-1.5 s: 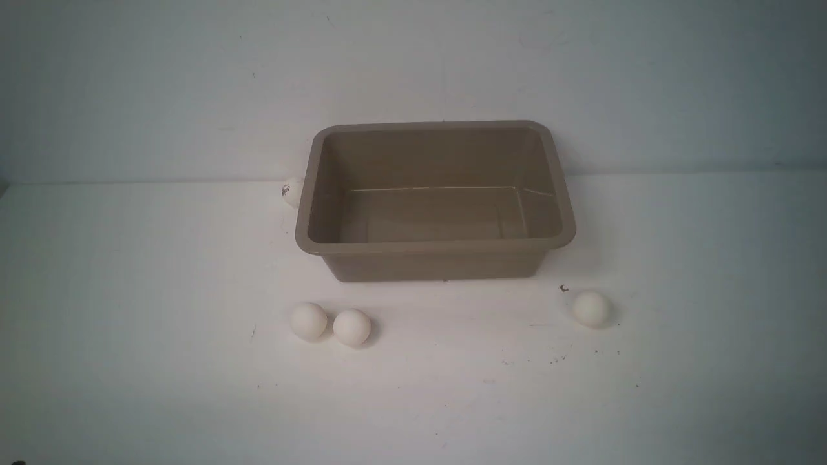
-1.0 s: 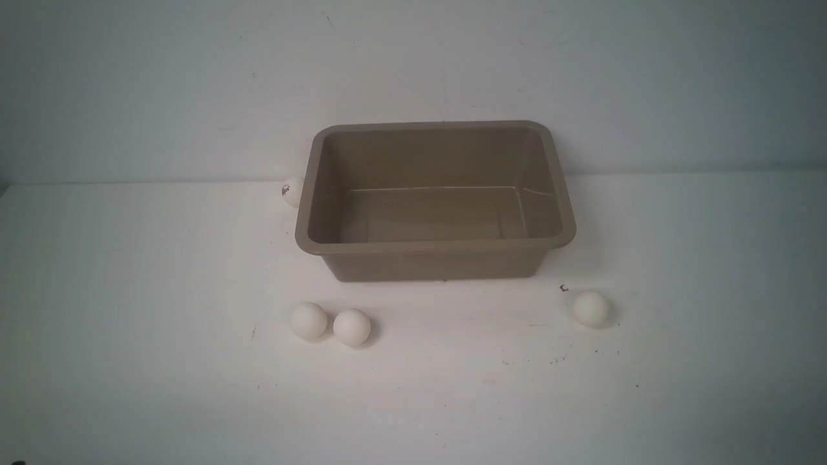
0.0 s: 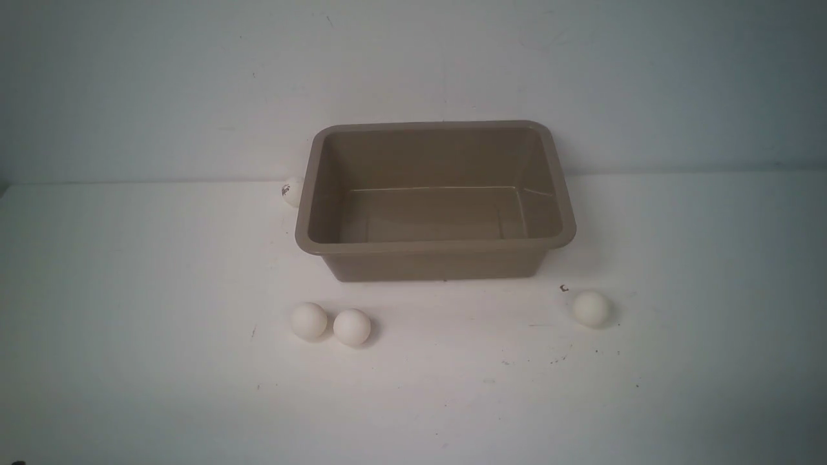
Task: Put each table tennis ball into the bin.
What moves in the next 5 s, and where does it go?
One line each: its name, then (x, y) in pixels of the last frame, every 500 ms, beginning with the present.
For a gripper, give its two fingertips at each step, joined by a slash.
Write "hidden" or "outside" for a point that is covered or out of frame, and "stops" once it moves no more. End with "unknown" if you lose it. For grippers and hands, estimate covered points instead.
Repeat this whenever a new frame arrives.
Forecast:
white table tennis ball: (592, 309) (592, 309) (592, 309) (592, 309) (592, 309) (592, 309) (592, 309) (592, 309) (592, 309) (592, 309) (572, 276)
robot's left gripper: outside (63, 464)/(80, 449) (31, 412)/(22, 392) (7, 398)/outside outside (126, 152)/(155, 157) (161, 263)/(185, 271) (152, 240)/(176, 249) (180, 286)/(202, 293) stops
robot's right gripper: outside outside outside outside outside (644, 177)/(645, 176) (764, 71)/(765, 70) (757, 254)/(758, 253) (616, 269)/(652, 253) (570, 306)/(618, 289) (580, 313)/(611, 301)

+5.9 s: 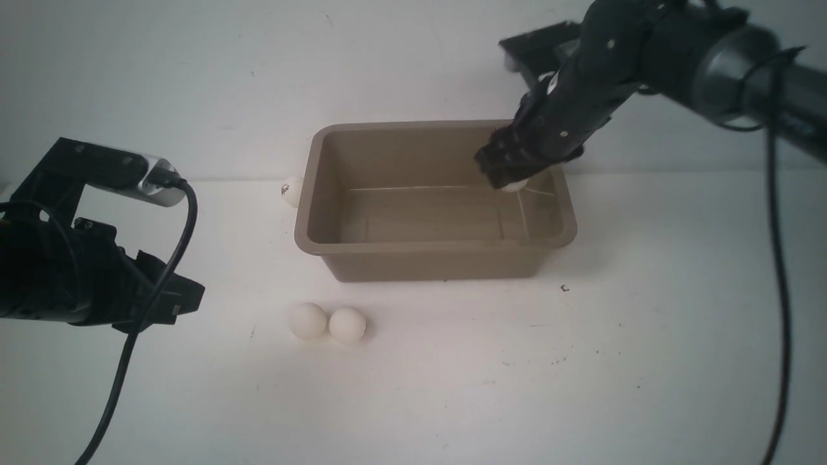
white table tennis ball: (512, 177) (475, 226) (451, 204) (439, 192) (444, 188) (465, 188) (485, 185) (491, 183) (481, 185) (468, 190) (464, 189)
white table tennis ball: (348, 325) (338, 331) (322, 346) (308, 363) (310, 363) hidden hidden hidden (377, 236) (394, 221) (423, 203)
white table tennis ball: (309, 320) (304, 321) (296, 321) (285, 320) (281, 317) stops
robot's left gripper: (177, 288)/(198, 296) (177, 288)/(199, 296) (223, 327)/(250, 328) (296, 357)/(336, 362) (289, 347)/(330, 354) (298, 368)/(338, 376) (325, 364)/(353, 369) (349, 129)/(378, 136) (356, 181)/(394, 198) (278, 117)/(316, 137) (201, 255)/(244, 279)
robot's right gripper: (495, 177)/(523, 166) (476, 164)/(519, 147) (597, 66)/(649, 57) (604, 52)/(656, 44) (601, 51)/(653, 44) (599, 50)/(650, 44) (598, 49)/(649, 43) (593, 49)/(643, 43) (583, 46)/(633, 42) (587, 46)/(636, 39) (593, 45)/(642, 39)

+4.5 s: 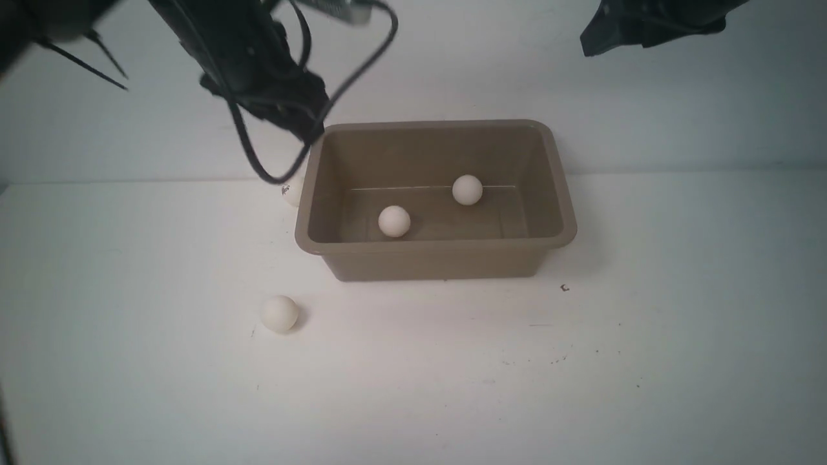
white table tennis ball: (394, 221) (423, 203) (447, 201) (453, 206) (458, 211) (459, 213) (455, 209) (449, 206) stops
white table tennis ball: (279, 314) (279, 314) (279, 314) (282, 317) (284, 320) (278, 327) hidden (351, 210) (352, 208) (355, 212) (356, 227)
robot's left gripper: (278, 117)/(316, 137) (201, 255)/(244, 279) (249, 287)/(287, 307) (262, 294)/(298, 313) (272, 302)/(303, 316) (257, 276)/(286, 290) (296, 157)/(324, 171) (334, 167)/(372, 186) (218, 136)/(255, 145) (248, 169)/(283, 173) (265, 165)/(298, 168)

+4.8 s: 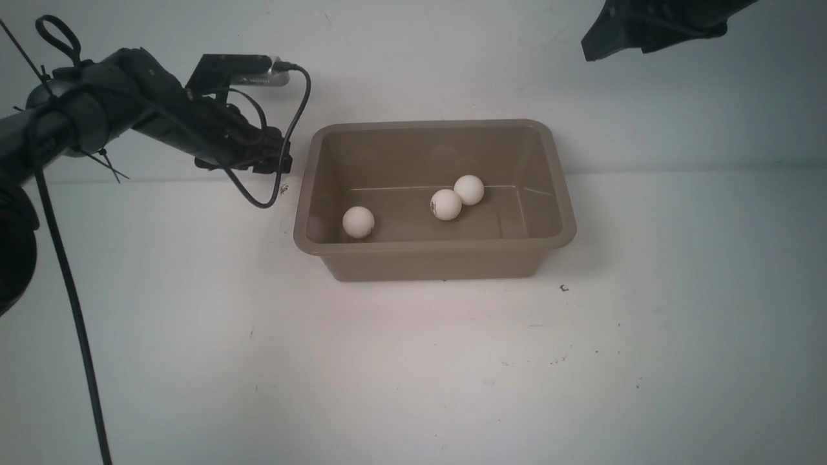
white table tennis ball: (296, 192) (296, 192) (296, 192) (296, 192) (289, 197) (279, 152) (320, 114) (392, 190) (411, 234) (438, 226) (448, 227)
robot's left gripper: (258, 160)/(292, 163) (268, 180)/(301, 182) (277, 179)/(309, 179) (294, 179)/(323, 179) (297, 180)/(318, 181) (240, 176)/(260, 177) (342, 112)/(364, 119) (374, 161)/(401, 174) (344, 79)/(379, 101) outside outside
robot's right gripper: (587, 51)/(635, 45) (588, 50)/(635, 43) (588, 50)/(635, 43) (588, 50)/(635, 43) (587, 50)/(635, 43) (589, 42)/(634, 35) (590, 48)/(633, 40) (633, 4)/(678, 1) (716, 69)/(762, 62) (670, 186)/(704, 168) (617, 205)/(640, 180)

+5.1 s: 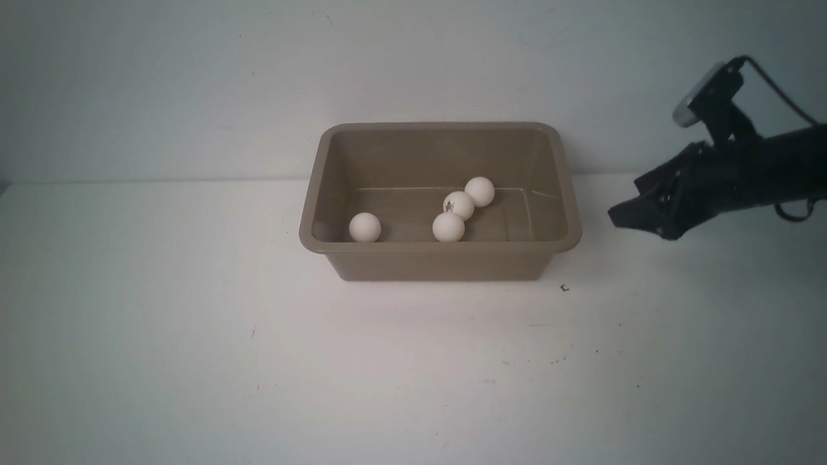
white table tennis ball: (448, 227) (447, 226) (446, 226) (446, 226) (444, 226) (442, 226) (428, 232) (414, 237) (401, 242) stops
white table tennis ball: hidden hidden hidden hidden hidden hidden hidden hidden (467, 169) (464, 207) (460, 226)
robot's right gripper: (612, 219)/(633, 194) (586, 246)/(604, 219) (578, 248)/(596, 221) (572, 239)/(592, 212) (559, 236)/(580, 207) (539, 227)/(555, 206) (594, 187)/(616, 173) (471, 138)/(494, 116) (458, 183)/(480, 163) (454, 187)/(479, 167) (476, 111)/(492, 99)

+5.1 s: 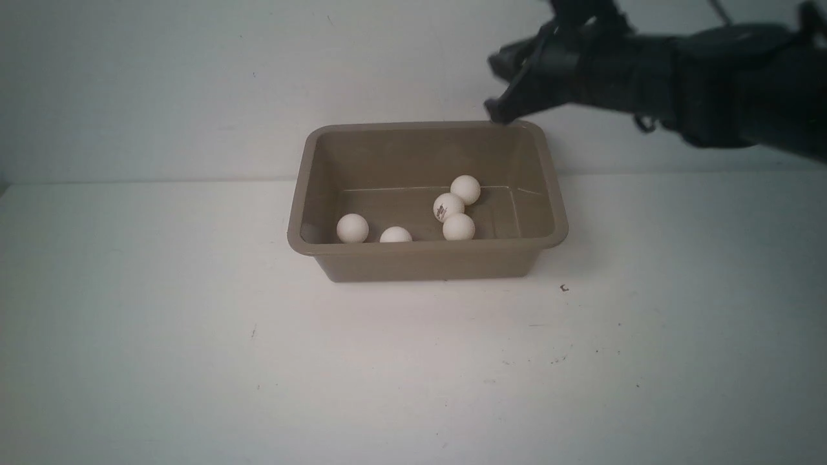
white table tennis ball: (459, 229) (454, 229) (448, 229) (439, 228) stops
robot's right gripper: (501, 56)/(508, 51) (792, 97)/(792, 97) outside outside outside outside outside outside outside (819, 353)/(819, 353) outside

